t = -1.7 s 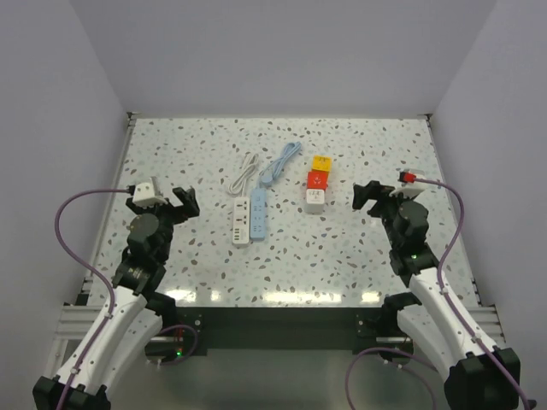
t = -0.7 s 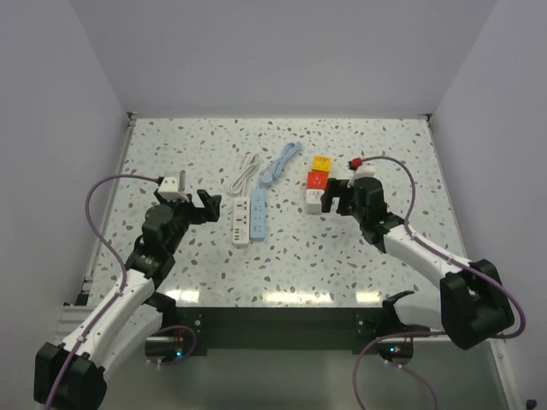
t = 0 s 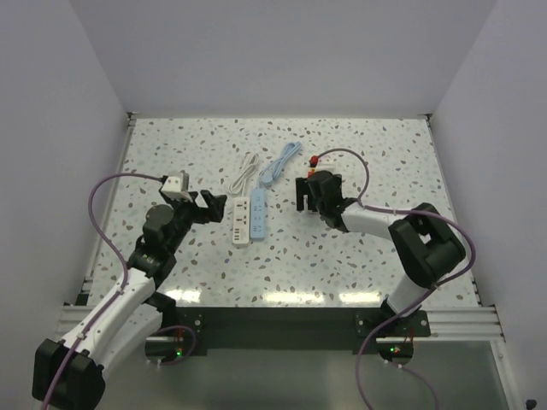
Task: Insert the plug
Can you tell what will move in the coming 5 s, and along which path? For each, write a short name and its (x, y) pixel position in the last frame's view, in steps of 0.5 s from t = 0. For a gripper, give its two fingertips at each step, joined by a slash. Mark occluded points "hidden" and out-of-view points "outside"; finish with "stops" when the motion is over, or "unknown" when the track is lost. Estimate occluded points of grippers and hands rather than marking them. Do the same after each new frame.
white cube plug adapter: (315, 201) (297, 197) (285, 200) (281, 212) (277, 225) (277, 226) (278, 226) (274, 210) (268, 193) (275, 194) (281, 198)
robot's left gripper: (197, 192)/(225, 195) (206, 194)/(232, 202) (235, 204)/(250, 230) (255, 211)/(266, 237) (270, 219)/(279, 245) (279, 226)/(284, 242) (278, 224)/(285, 239) (265, 210)/(274, 217) (271, 197)/(277, 199) (282, 202)/(285, 199) (290, 208)/(291, 204)
robot's right gripper: (302, 198)/(326, 195) (287, 199)/(303, 194) (277, 212)/(282, 199) (277, 236)/(272, 220) (276, 237)/(271, 221) (275, 236)/(271, 220) (270, 226)/(271, 202) (291, 199)/(311, 177) (280, 210)/(302, 188) (265, 214)/(290, 191) (270, 210)/(289, 193)

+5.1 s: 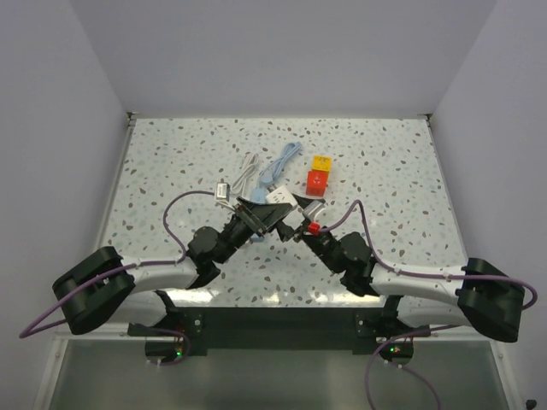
white cube plug adapter: (282, 199) (283, 198) (283, 200) (283, 202) (279, 217) (274, 227) (269, 213) (263, 226) (264, 239) stops
robot's left gripper: (290, 208)/(291, 204) (288, 215)/(289, 209) (257, 218)/(259, 219) (224, 214)/(245, 220) (219, 219)/(243, 227) (221, 222)/(245, 230) (219, 222)/(242, 229) (234, 220)/(252, 238) (251, 235)/(261, 260) (253, 231)/(264, 255) (264, 234)/(271, 252)
robot's right gripper: (270, 210)/(289, 193) (274, 209)/(293, 194) (289, 185)/(310, 173) (283, 205)/(298, 195) (281, 227)/(290, 213) (279, 239)/(284, 224) (271, 223)/(281, 210) (267, 234)/(274, 218) (275, 249)/(273, 232) stops

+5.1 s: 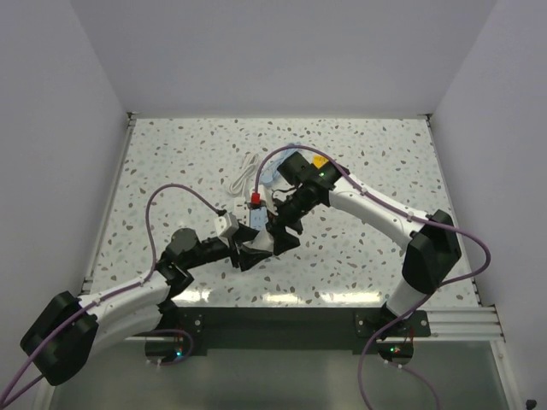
white cube plug adapter: (263, 243) (262, 243) (265, 238) (256, 227) (255, 229) (253, 226) (269, 208) (267, 212) (262, 207) (255, 200) (256, 202)
robot's left gripper: (265, 235)/(271, 252) (262, 236)/(269, 255) (257, 234)/(266, 252) (250, 221)/(262, 238) (252, 223)/(264, 239) (250, 220)/(264, 235) (239, 216)/(261, 236) (229, 221)/(252, 233) (229, 222)/(250, 232) (225, 220)/(247, 230) (220, 224)/(243, 230)
robot's right gripper: (275, 252)/(272, 235) (273, 253)/(270, 235) (279, 244)/(285, 219) (265, 222)/(280, 207) (253, 229)/(270, 215) (252, 232)/(263, 223) (266, 215)/(276, 202) (267, 221)/(271, 203) (265, 222)/(268, 204) (256, 207)/(258, 190) (257, 209)/(259, 191)

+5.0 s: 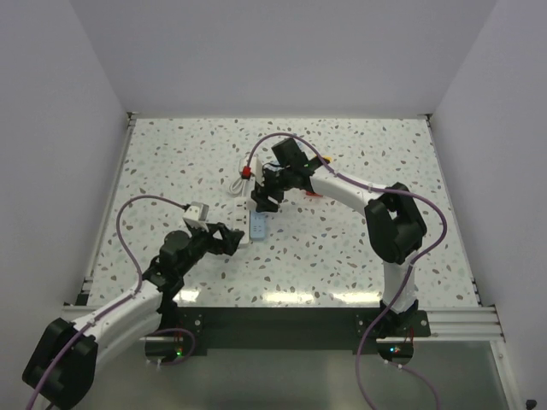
robot's left gripper: (219, 225)/(242, 231) (219, 235)/(243, 239) (228, 228)/(253, 233) (231, 233)/(247, 237) (233, 233)/(249, 237) stops

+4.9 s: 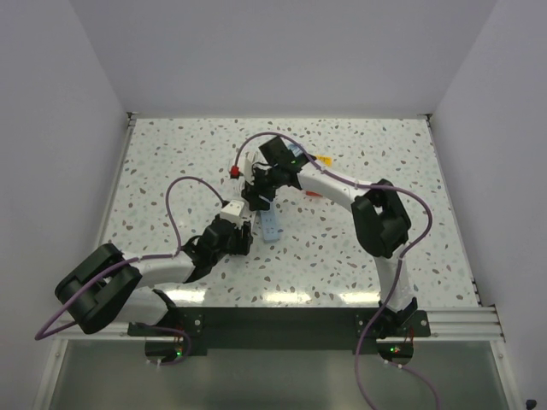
white cube plug adapter: (250, 201) (250, 201) (252, 198) (253, 195) (251, 195) (249, 201) (249, 200) (249, 201) (244, 201) (237, 200) (236, 200)
white power strip: (248, 220) (248, 220) (248, 220) (249, 220) (248, 221) (247, 221) (247, 221) (247, 221) (243, 221) (235, 221) (232, 220)
robot's left gripper: (236, 232)/(252, 237) (236, 232)/(252, 237) (237, 232)/(253, 237) (230, 227)/(256, 235) (204, 208)/(232, 210) (200, 207)/(228, 208) (202, 209)/(230, 211) (203, 210)/(230, 213) (204, 210)/(231, 213) (212, 221)/(238, 225) (218, 225)/(243, 229)
robot's right gripper: (251, 208)/(253, 191) (254, 207)/(257, 191) (258, 206)/(260, 189) (261, 195)/(265, 178) (257, 207)/(260, 191) (256, 204)/(259, 188) (258, 205)/(261, 189) (257, 205)/(260, 189) (251, 206)/(253, 189) (244, 205)/(246, 188) (242, 204)/(243, 187)

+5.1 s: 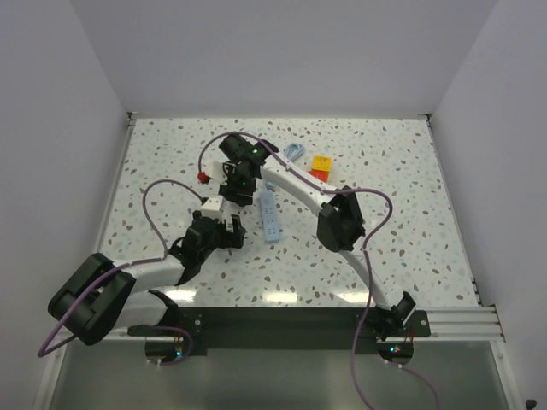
white cube plug adapter: (236, 200) (243, 197) (244, 197) (245, 198) (245, 197) (246, 198) stops
white power strip: (232, 220) (238, 217) (239, 217) (241, 217) (242, 218) stops
robot's left gripper: (218, 225)/(244, 228) (230, 215)/(245, 218) (232, 216)/(247, 219) stops
robot's right gripper: (242, 204)/(242, 188) (245, 201)/(247, 185) (250, 205)/(254, 186) (255, 209)/(262, 188) (258, 202)/(269, 180) (248, 192)/(260, 168) (246, 201)/(255, 179) (244, 202)/(253, 179) (244, 199)/(250, 183) (246, 200)/(252, 185) (247, 202)/(254, 186)

